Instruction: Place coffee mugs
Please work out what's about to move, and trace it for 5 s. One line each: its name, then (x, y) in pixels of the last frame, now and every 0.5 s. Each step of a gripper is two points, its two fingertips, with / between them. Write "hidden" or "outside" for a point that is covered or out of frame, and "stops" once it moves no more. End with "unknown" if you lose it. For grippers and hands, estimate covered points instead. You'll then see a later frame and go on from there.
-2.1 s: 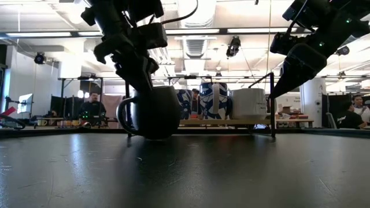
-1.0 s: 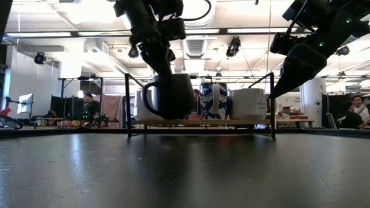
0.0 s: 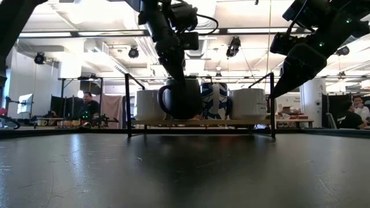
left gripper: (184, 86)/(183, 85) (183, 88)/(182, 87) (185, 86)/(182, 85) (186, 85)/(183, 84) (189, 79)/(185, 79) (191, 76)/(188, 76) (190, 78)/(188, 78) (189, 82)/(186, 81) (187, 85)/(185, 84) (156, 70)/(153, 69) (129, 78)/(129, 76)

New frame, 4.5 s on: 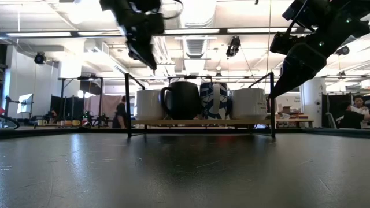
left gripper: (156, 70)/(153, 69) (129, 78)/(129, 76) (112, 87)/(112, 84) (110, 93)/(111, 90) (110, 85)/(111, 82) (104, 75)/(104, 72) (101, 65)/(101, 61) stops
right gripper: (270, 98)/(268, 97) (270, 98)/(268, 97) (270, 98)/(268, 96) (270, 98)/(268, 96) (270, 98)/(268, 96) (270, 98)/(268, 96) (270, 98)/(268, 96) (270, 98)/(268, 96) (270, 91)/(268, 89) (267, 50)/(266, 52) (287, 23)/(285, 27)

